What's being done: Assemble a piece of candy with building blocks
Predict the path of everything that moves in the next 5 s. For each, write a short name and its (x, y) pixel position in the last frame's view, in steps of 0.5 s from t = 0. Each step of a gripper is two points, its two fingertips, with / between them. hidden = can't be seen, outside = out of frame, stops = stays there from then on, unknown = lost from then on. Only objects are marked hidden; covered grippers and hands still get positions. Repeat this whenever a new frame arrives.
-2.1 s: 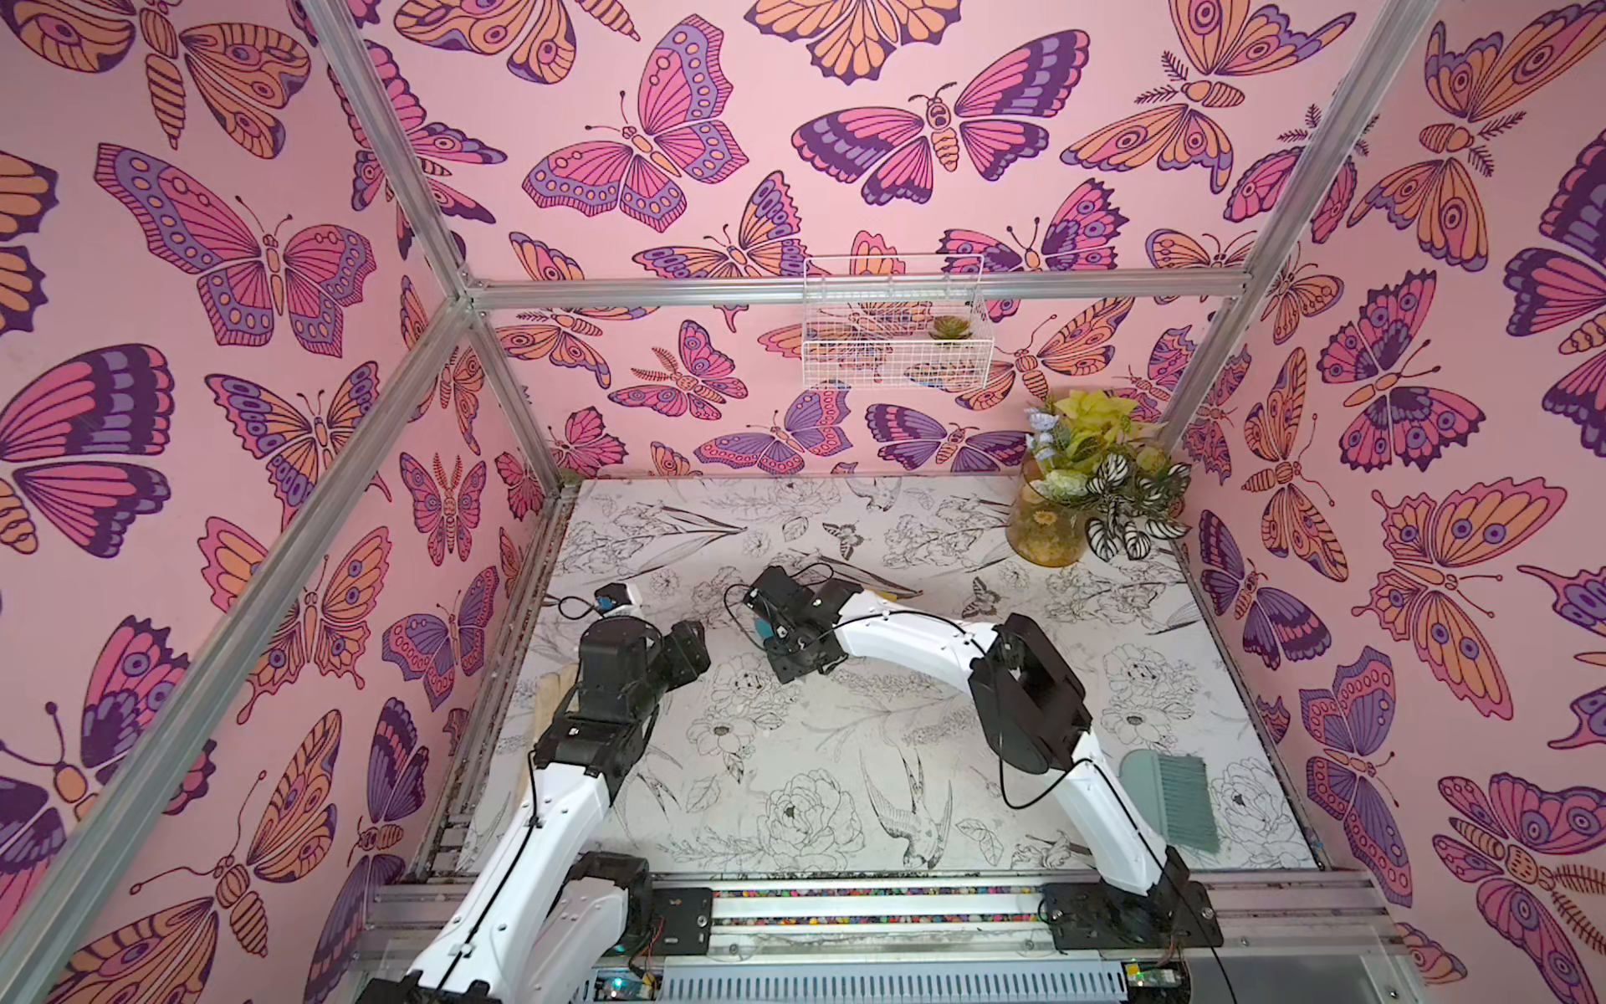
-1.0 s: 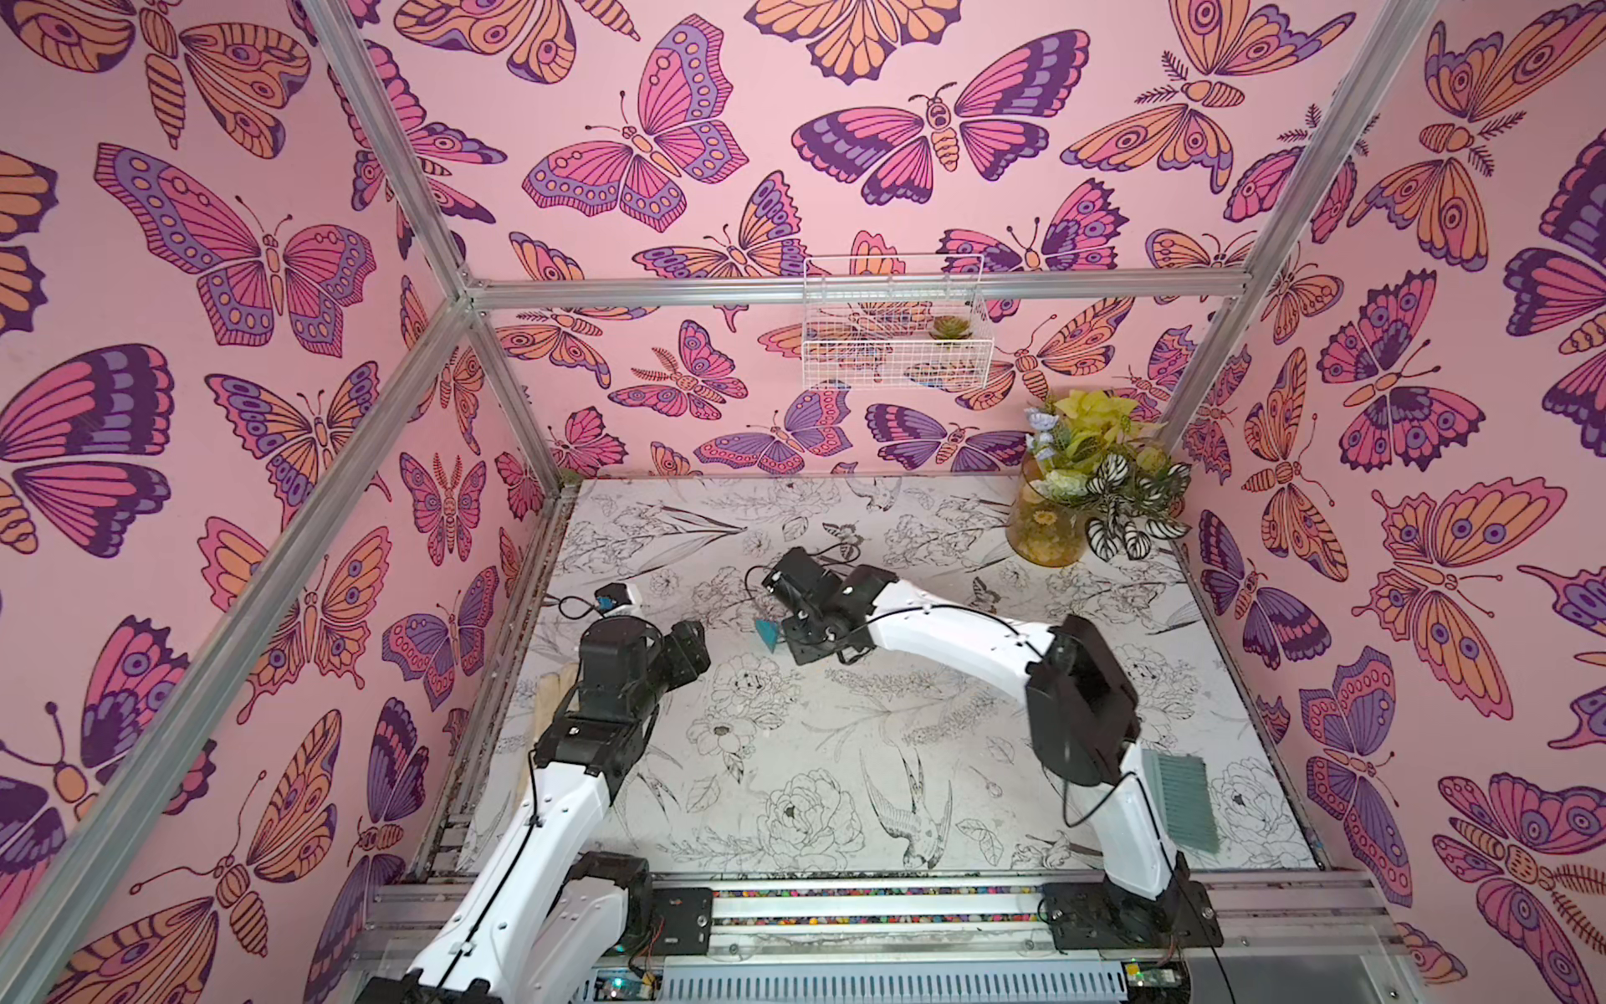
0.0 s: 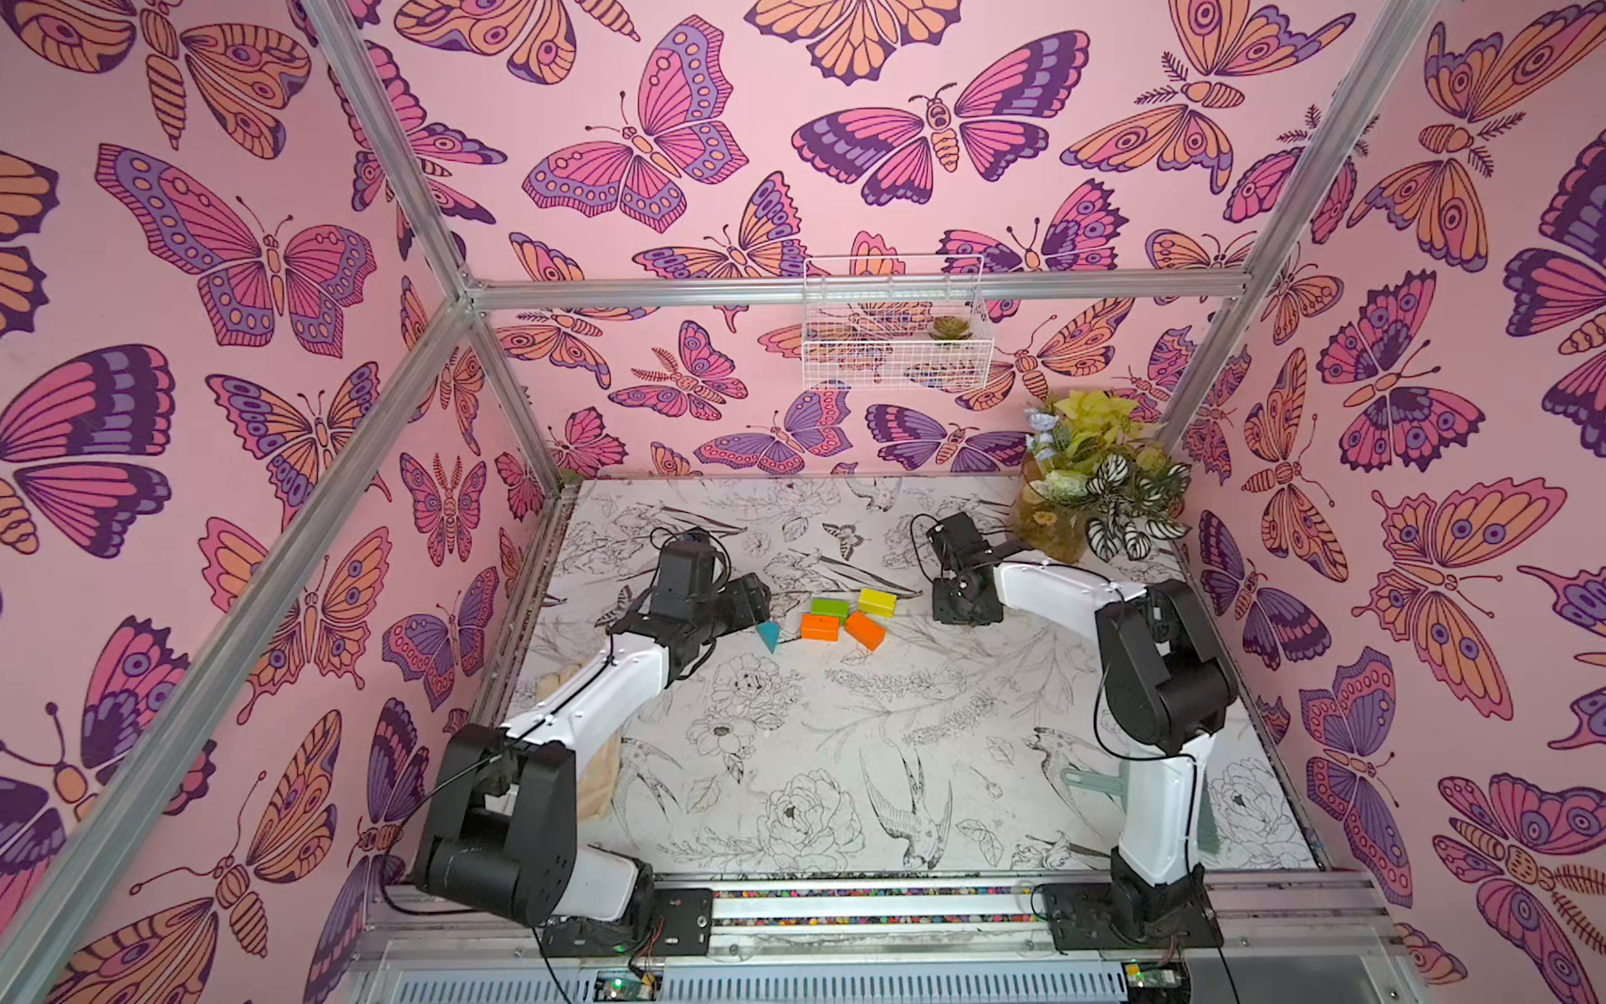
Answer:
robot's left gripper: (731, 604)/(770, 591) (741, 600)/(780, 588) (749, 592)/(785, 580) (792, 588)/(795, 587) (798, 608)/(799, 608) (799, 613)/(800, 613) (799, 613)/(800, 613) (783, 580)/(812, 574) (782, 586)/(811, 580) stops
robot's right gripper: (949, 612)/(966, 613) (945, 618)/(968, 619) (936, 554)/(956, 553) (898, 568)/(907, 567) (879, 581)/(887, 580) (866, 607)/(873, 605) (873, 605)/(891, 602) (845, 616)/(868, 600) (847, 637)/(868, 614) (851, 644)/(872, 615) (852, 659)/(873, 628)

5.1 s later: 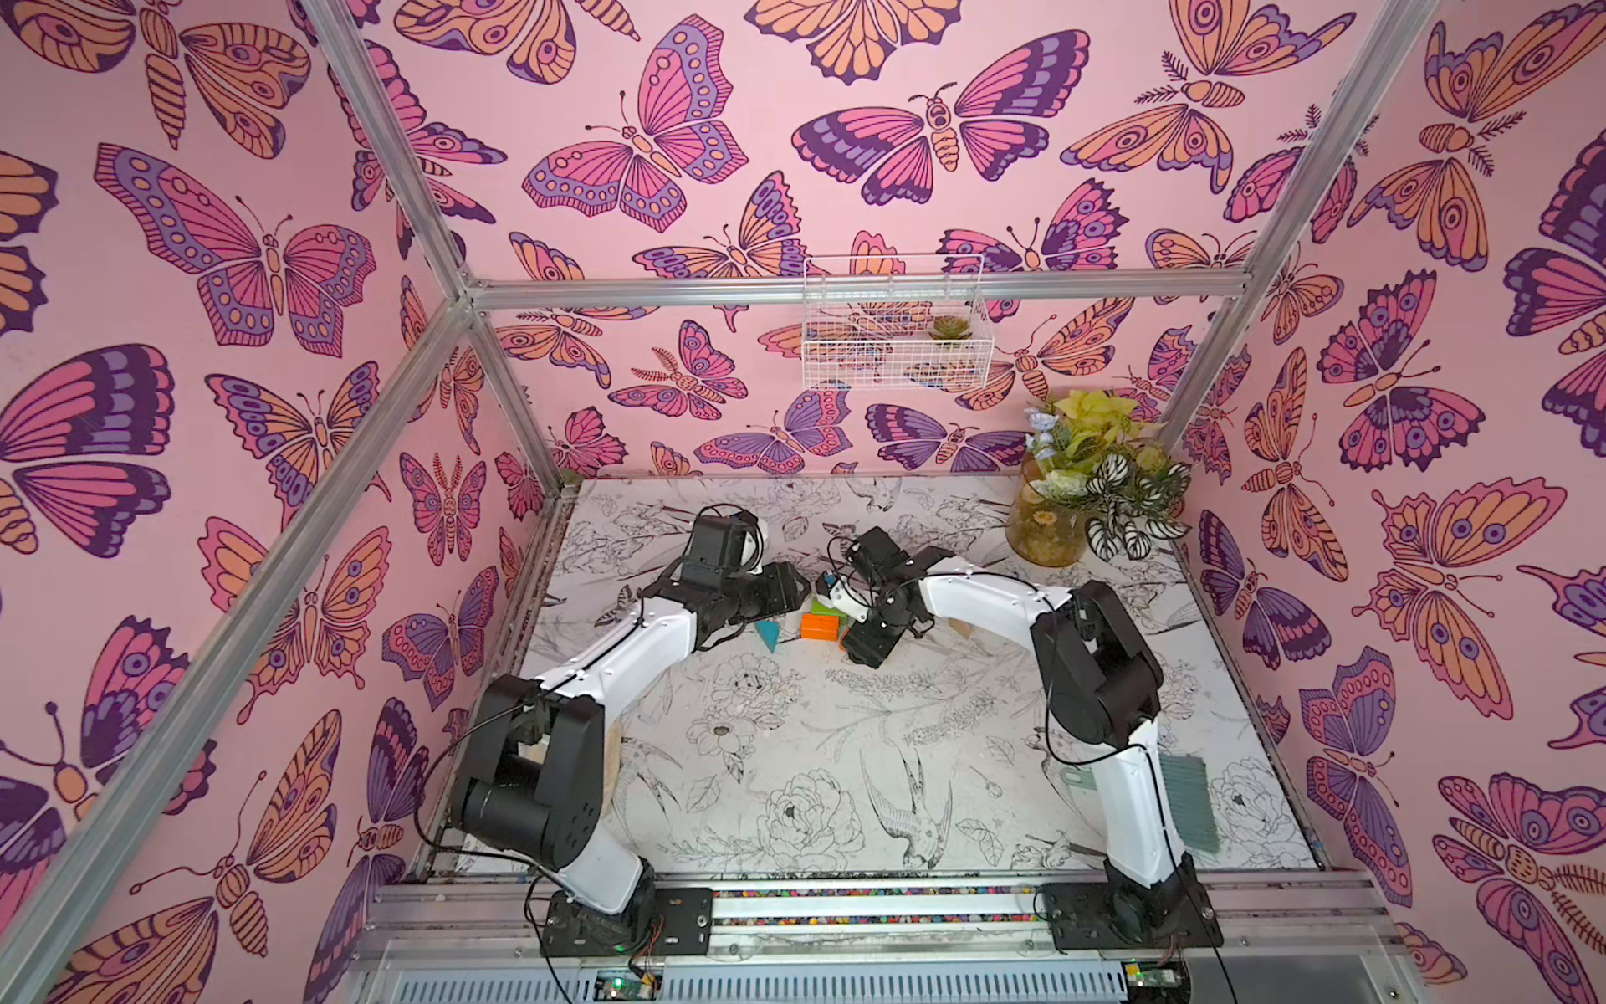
orange rectangular block: (863, 643) (866, 640) (878, 632) (874, 635) (865, 638) (863, 655) (867, 684) (870, 709) stops
robot's left gripper: (783, 595)/(811, 587) (776, 603)/(802, 594) (782, 604)/(806, 594) (785, 609)/(809, 599) (790, 612)/(814, 601) (789, 614)/(813, 604) (767, 595)/(792, 584) (766, 610)/(790, 598) (764, 610)/(788, 598) (762, 621)/(786, 609) (754, 610)/(778, 598)
robot's right gripper: (852, 660)/(873, 630) (855, 656)/(873, 629) (874, 644)/(890, 615) (869, 648)/(881, 619) (863, 651)/(872, 622) (860, 651)/(870, 621) (869, 707)/(872, 668) (870, 722)/(871, 684) (867, 721)/(868, 684) (868, 728)/(870, 670) (866, 578)/(903, 507)

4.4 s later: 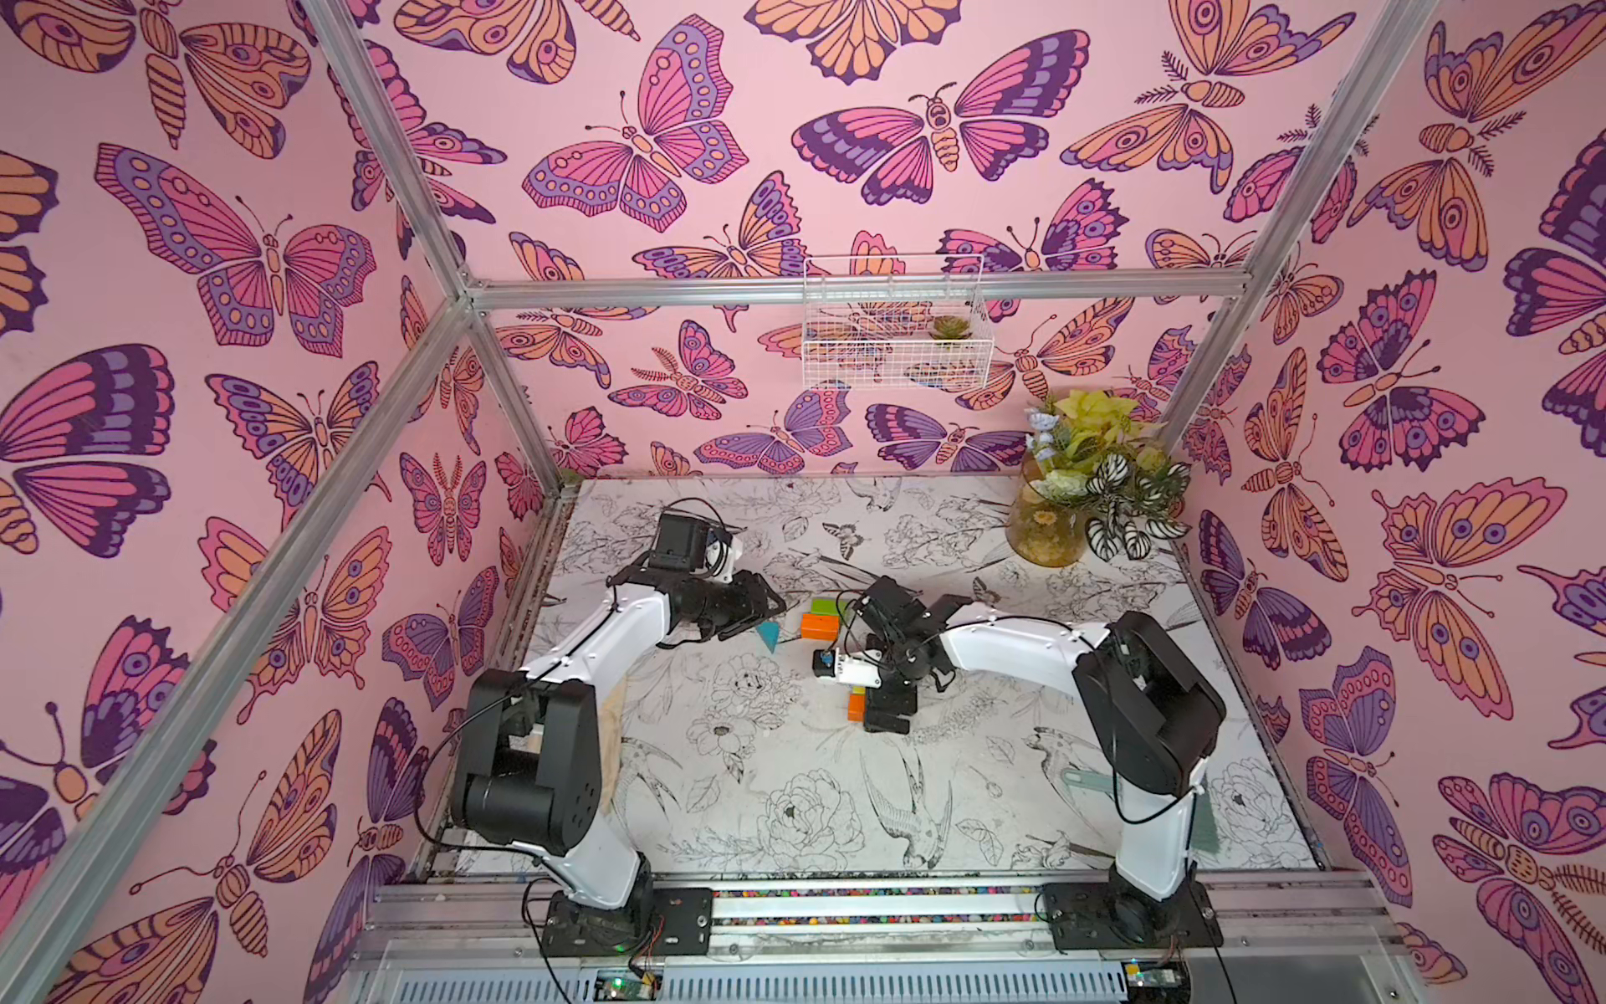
robot's left gripper: (762, 619)/(787, 607) (755, 611)/(779, 599) (752, 595)/(777, 584) (770, 600)/(784, 592) (790, 619)/(790, 618) (795, 621)/(796, 620) (798, 624)/(799, 623) (805, 626)/(806, 625) (806, 625)/(807, 624) (790, 617)/(802, 613) (783, 579)/(808, 605)
robot's right gripper: (868, 730)/(870, 672) (857, 613)/(883, 543) (919, 490)/(919, 490) (864, 535)/(865, 534) (850, 578)/(851, 578) (850, 594)/(851, 594) (852, 608)/(852, 607) (849, 614)/(850, 614) (847, 610)/(848, 610) (858, 612)/(858, 612) (880, 592)/(884, 589)

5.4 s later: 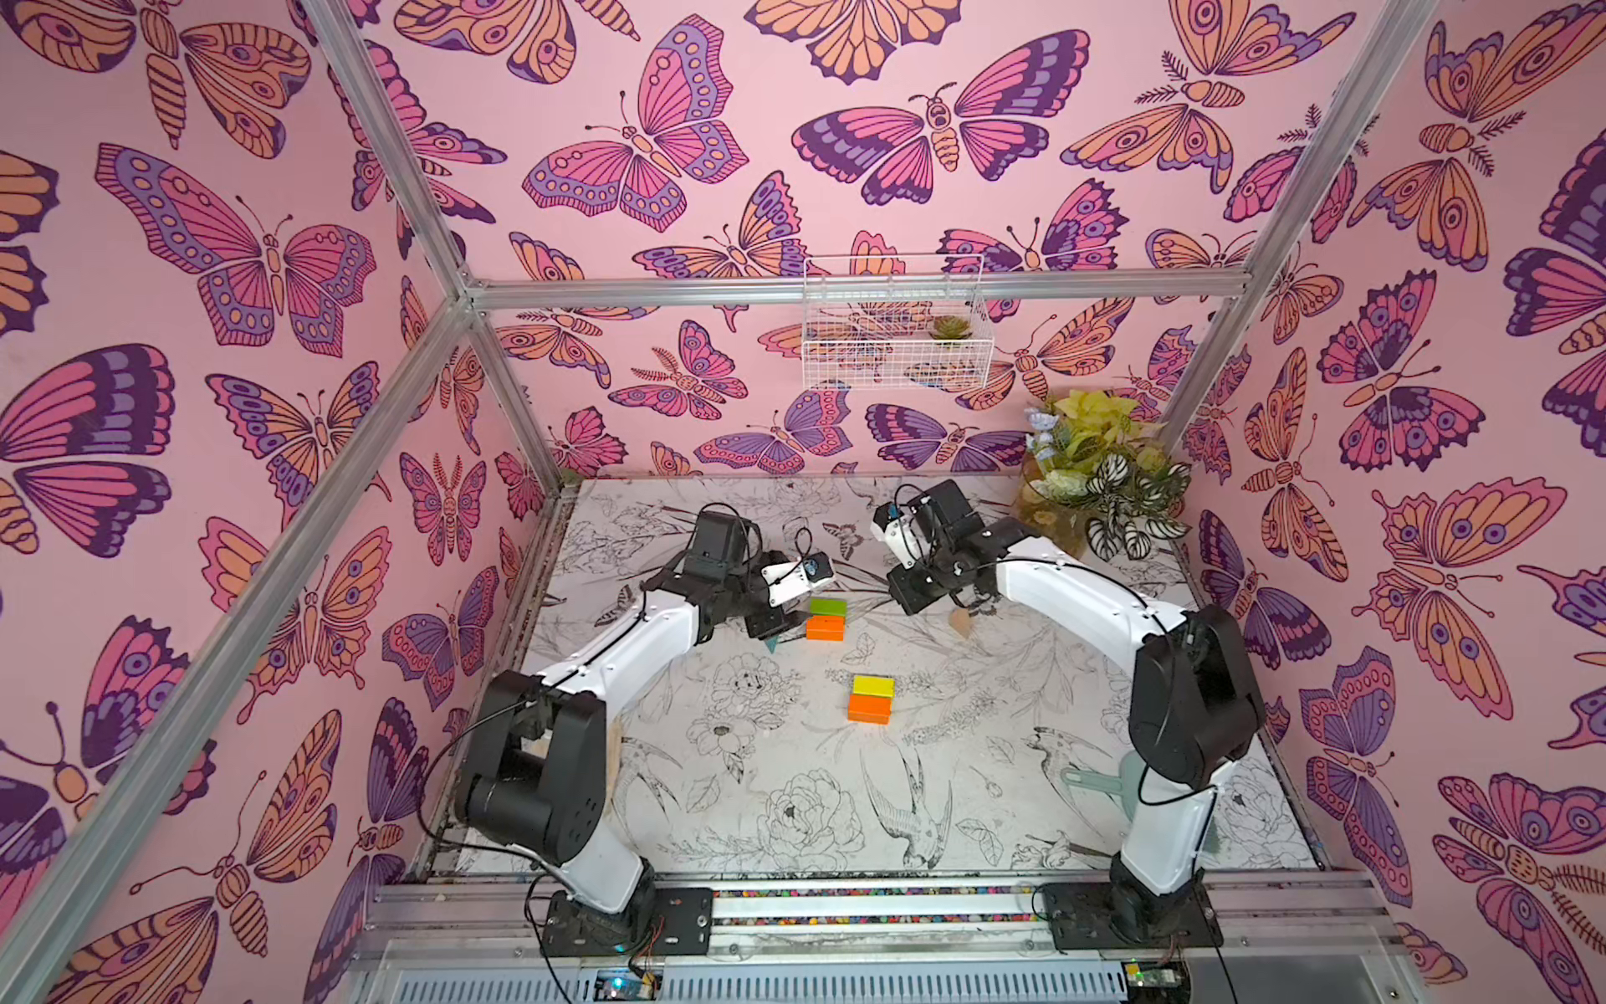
green rectangular block: (828, 607) (828, 607) (828, 607) (828, 607) (828, 608) (828, 612) (830, 616) (823, 623) (816, 693) (826, 670) (828, 673)
orange rectangular block: (826, 627) (826, 627) (826, 627) (826, 627) (826, 628) (826, 632) (826, 636) (818, 643) (811, 715) (821, 690) (823, 693)
robot's left gripper: (801, 576)/(812, 616) (824, 575)/(825, 616) (832, 594)/(831, 633) (830, 600)/(828, 638) (829, 597)/(826, 639) (828, 605)/(824, 646) (830, 611)/(826, 644) (820, 601)/(817, 638) (806, 687)/(804, 725) (816, 664)/(816, 701) (821, 662)/(820, 700)
robot's right gripper: (890, 593)/(895, 590) (908, 596)/(913, 593) (913, 599)/(917, 597) (912, 603)/(916, 601) (911, 607)/(914, 604) (910, 611)/(913, 609) (909, 617)/(913, 615) (908, 619)/(911, 617) (917, 632)/(920, 630) (916, 640)/(920, 639) (919, 647)/(923, 646)

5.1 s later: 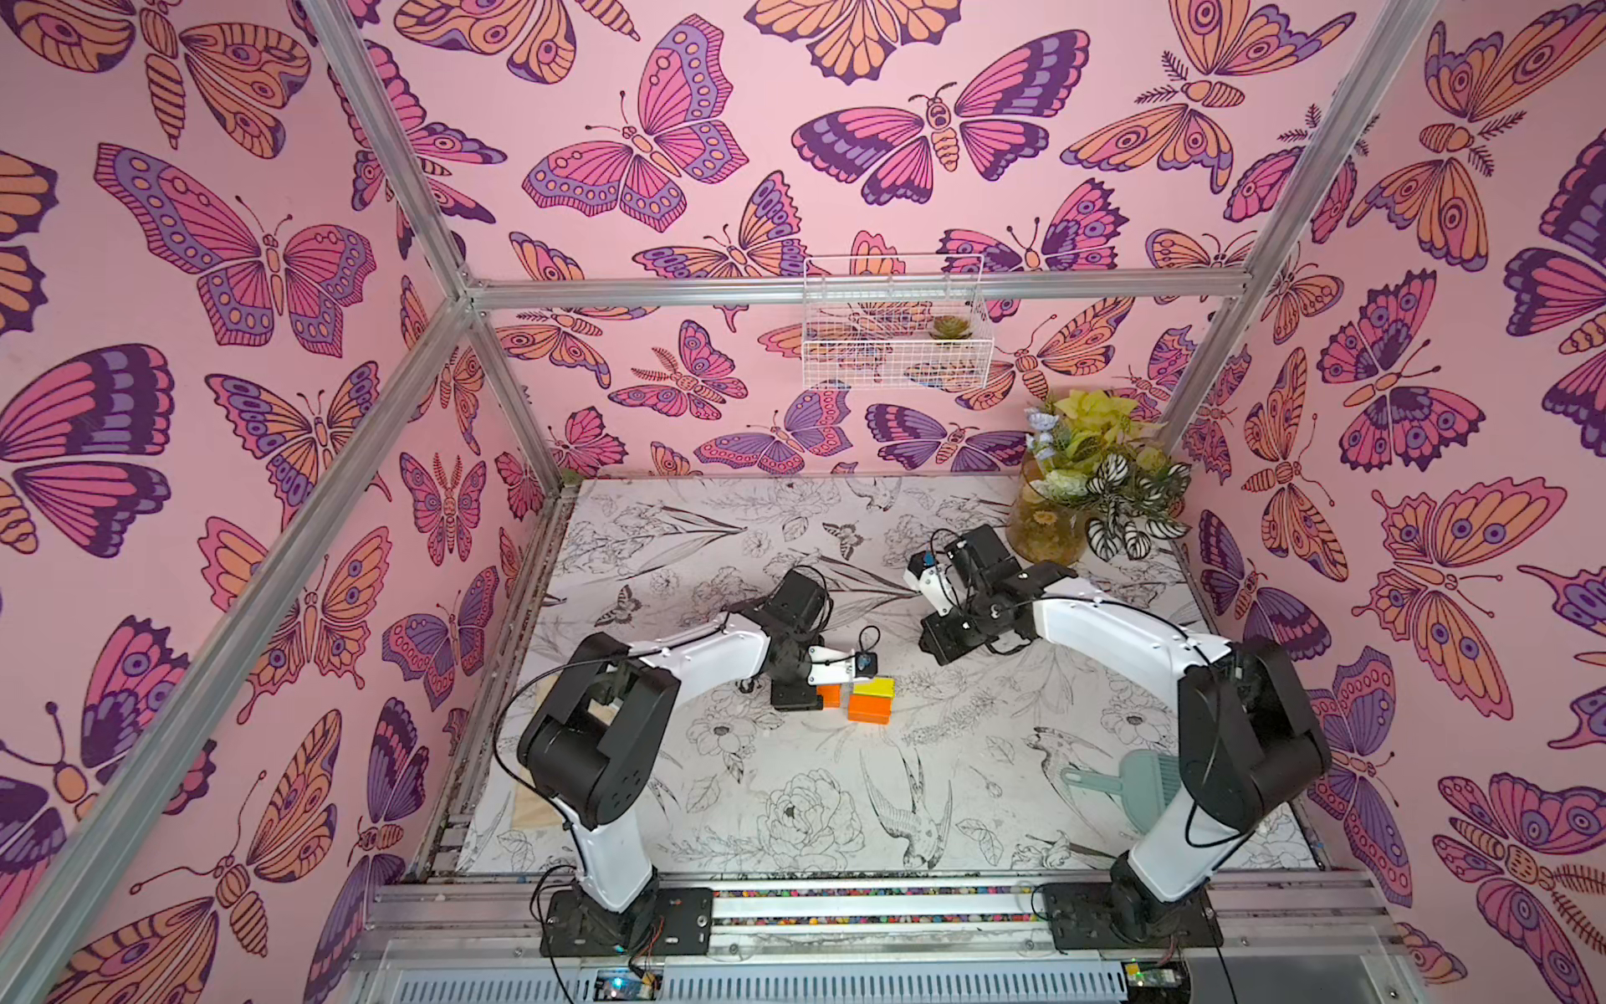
robot's left gripper: (819, 668)/(817, 706) (819, 678)/(817, 717) (824, 675)/(822, 714) (823, 648)/(823, 711) (748, 539)/(809, 588) (730, 584)/(792, 606) (723, 609)/(784, 624) (720, 617)/(781, 629) stops
robot's right gripper: (919, 648)/(923, 646) (921, 652)/(924, 651) (903, 659)/(915, 651) (904, 659)/(915, 651) (866, 667)/(886, 626) (881, 716)/(890, 661) (872, 714)/(880, 661) (865, 722)/(869, 670) stops

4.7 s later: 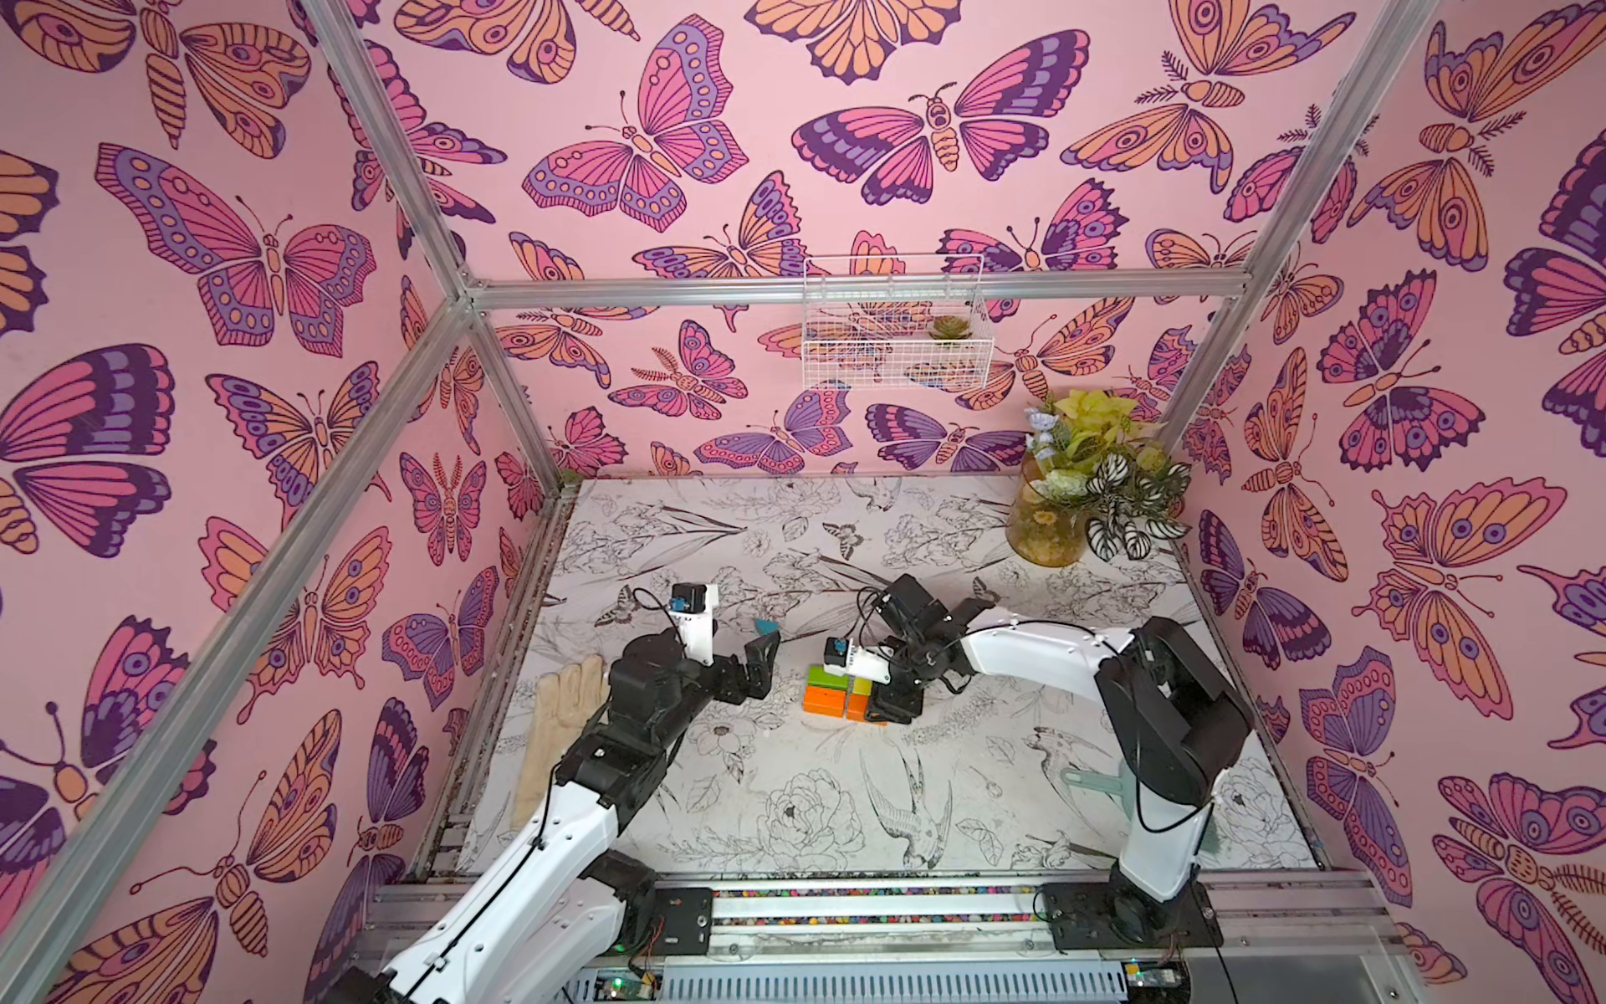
robot's left gripper: (716, 624)/(777, 634) (715, 625)/(775, 635) (714, 627)/(774, 637) (714, 629)/(774, 639) (704, 611)/(761, 614) (700, 599)/(755, 598) (703, 611)/(756, 607) stops
robot's right gripper: (867, 719)/(872, 683) (866, 717)/(870, 681) (863, 713)/(868, 677) (863, 718)/(870, 671) (928, 570)/(938, 560) (979, 523)/(998, 521) (944, 582)/(989, 582) (940, 605)/(978, 606) (943, 614)/(976, 615) stops

